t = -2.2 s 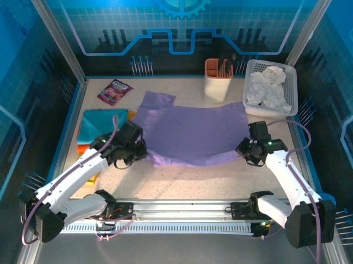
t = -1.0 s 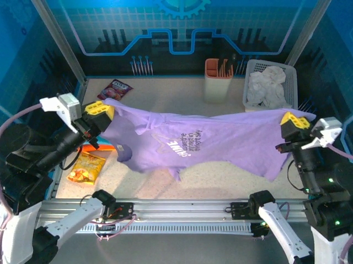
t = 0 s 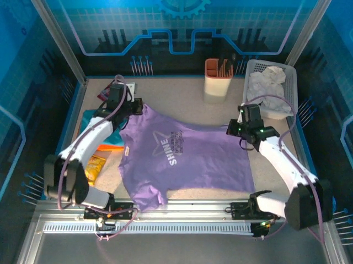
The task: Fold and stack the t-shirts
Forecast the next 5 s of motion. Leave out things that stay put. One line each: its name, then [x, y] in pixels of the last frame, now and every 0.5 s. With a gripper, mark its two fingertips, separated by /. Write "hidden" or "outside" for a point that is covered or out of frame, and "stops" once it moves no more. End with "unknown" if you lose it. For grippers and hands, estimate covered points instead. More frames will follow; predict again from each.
robot's left gripper: [140, 104]/[141, 103] [143, 101]/[143, 101] [139, 120]/[139, 120] [138, 132]/[138, 132] [137, 142]/[137, 142] [137, 143]/[137, 142] [137, 143]/[137, 142] [137, 142]/[138, 142] [137, 142]/[138, 142] [137, 144]/[137, 144] [136, 145]/[137, 144]
robot's right gripper: [231, 126]/[232, 126] [232, 119]/[232, 119] [229, 130]/[229, 130] [229, 139]/[229, 139] [230, 141]/[233, 142] [235, 137]/[245, 141] [239, 145]/[243, 147] [237, 143]/[241, 145] [239, 141]/[240, 142] [245, 138]/[245, 138] [240, 140]/[243, 143]

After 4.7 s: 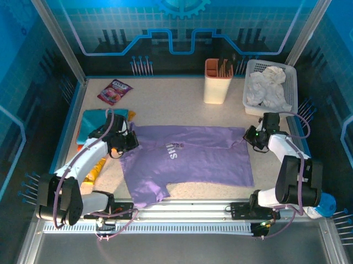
robot's right gripper: [246, 137]/[246, 138] [239, 139]/[242, 142] [239, 138]/[239, 139] [239, 137]/[241, 140] [233, 140]/[237, 144] [236, 140]/[238, 141] [239, 141]/[241, 143] [235, 143]/[239, 145] [235, 142]/[236, 142] [239, 142]/[239, 142] [241, 147]/[243, 148]

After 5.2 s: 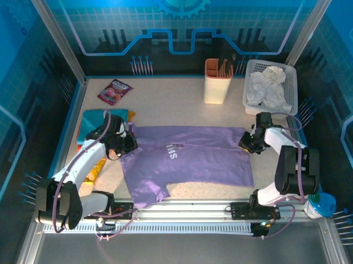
robot's left gripper: [136, 147]/[136, 147] [135, 156]/[136, 156] [131, 156]/[138, 153] [152, 159]/[157, 160] [151, 156]/[156, 157] [153, 156]/[154, 156] [161, 155]/[161, 155] [153, 158]/[164, 159] [136, 168]/[147, 166] [143, 166]/[143, 166] [137, 164]/[139, 163]
robot's right gripper: [241, 147]/[244, 148] [238, 143]/[246, 148] [239, 141]/[247, 146] [237, 139]/[246, 145] stops

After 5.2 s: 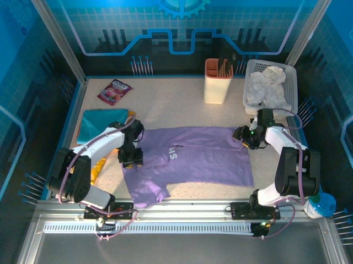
purple t-shirt: [182, 160] [182, 159] [182, 156] [183, 150] [183, 150] [184, 149] [185, 147] [185, 147] [185, 146] [186, 146] [187, 143]
robot's left gripper: [132, 167]/[139, 166] [139, 141]/[147, 140] [142, 137]/[148, 136] [144, 130]/[154, 127] [141, 130]/[153, 126] [139, 154]/[151, 151] [139, 179]/[152, 175] [139, 195]/[149, 192] [146, 194]/[150, 192] [147, 191]/[147, 191] [144, 166]/[145, 166]
robot's right gripper: [234, 137]/[242, 143] [227, 131]/[237, 136] [229, 135]/[239, 138] [235, 128]/[246, 130] [223, 130]/[237, 132] [219, 147]/[232, 149] [221, 140]/[234, 143] [233, 147]/[246, 154] [242, 162]/[251, 170] [245, 166]/[248, 168] [246, 155]/[246, 156]

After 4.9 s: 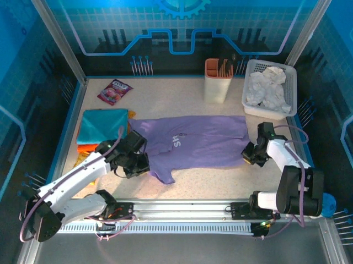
purple t-shirt: [187, 145] [188, 137] [189, 135] [189, 134] [189, 134] [189, 134] [191, 131] [194, 128] [194, 129] [184, 137] [176, 151]
robot's left gripper: [147, 171]/[147, 171] [141, 144]/[141, 143] [141, 127]/[141, 127] [140, 122]/[141, 122] [136, 121]/[143, 117] [149, 124]/[160, 120] [152, 140]/[161, 137] [156, 129]/[164, 127] [155, 124]/[163, 122] [159, 117]/[165, 116] [173, 113]/[180, 112]
robot's right gripper: [246, 159]/[246, 160] [245, 145]/[245, 145] [243, 141]/[243, 141] [245, 138]/[245, 139] [240, 132]/[247, 140] [236, 129]/[247, 139] [230, 119]/[233, 120] [224, 127]/[228, 127] [221, 137]/[224, 137] [196, 158]/[200, 159] [166, 176]/[171, 176]

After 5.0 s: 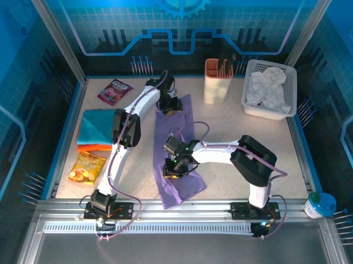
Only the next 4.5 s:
purple t-shirt: [176, 151] [176, 151] [176, 151] [181, 145] [185, 136] stops
robot's left gripper: [173, 113]/[180, 112] [164, 103]/[175, 101] [144, 141]/[155, 138] [143, 159]/[153, 155] [149, 169]/[159, 166] [155, 181]/[165, 178] [160, 187]/[167, 185] [163, 185]/[169, 183] [165, 184]/[168, 184] [167, 181]/[168, 181]
robot's right gripper: [166, 176]/[171, 176] [168, 132]/[181, 133] [171, 125]/[182, 123] [181, 114]/[192, 114] [174, 107]/[189, 107] [186, 115]/[201, 115] [207, 169]/[218, 170] [203, 179]/[211, 180] [205, 180]/[210, 181] [203, 182]/[204, 182]

